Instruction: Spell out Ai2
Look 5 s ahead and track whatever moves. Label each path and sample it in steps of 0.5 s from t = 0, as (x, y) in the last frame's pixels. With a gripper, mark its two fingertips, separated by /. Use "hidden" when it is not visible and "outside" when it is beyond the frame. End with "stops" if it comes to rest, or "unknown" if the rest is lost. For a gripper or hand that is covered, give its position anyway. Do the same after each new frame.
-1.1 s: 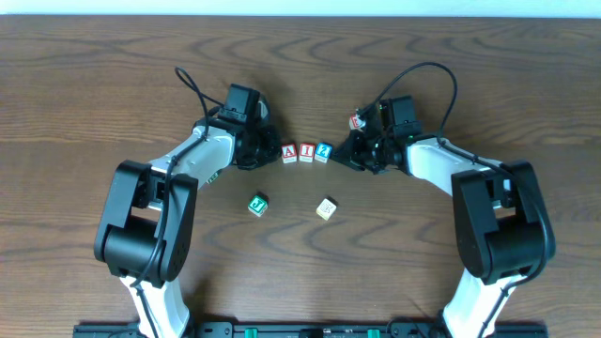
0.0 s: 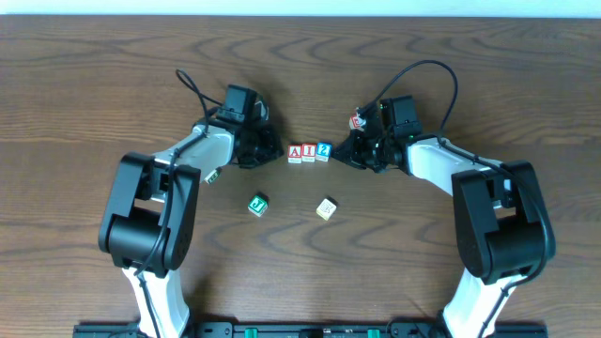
left gripper: (284, 154)/(284, 150) (263, 147)/(241, 142) (243, 140)/(198, 134) (226, 144)/(162, 137) (225, 192)/(155, 185) (224, 207)/(153, 200) (209, 217)/(142, 215) (208, 219)/(144, 219) (212, 220)/(149, 220) stops
right gripper: (332, 156)/(332, 152) (357, 151)/(373, 137) (383, 146)/(413, 123) (405, 159)/(450, 130) (412, 245)/(472, 223) (411, 257)/(470, 237) stops

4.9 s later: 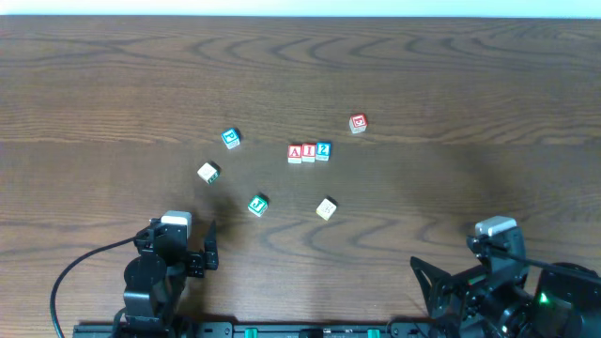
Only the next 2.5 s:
right gripper: (411, 257)/(470, 237) (425, 239)/(489, 225) (410, 244)/(472, 234) stops

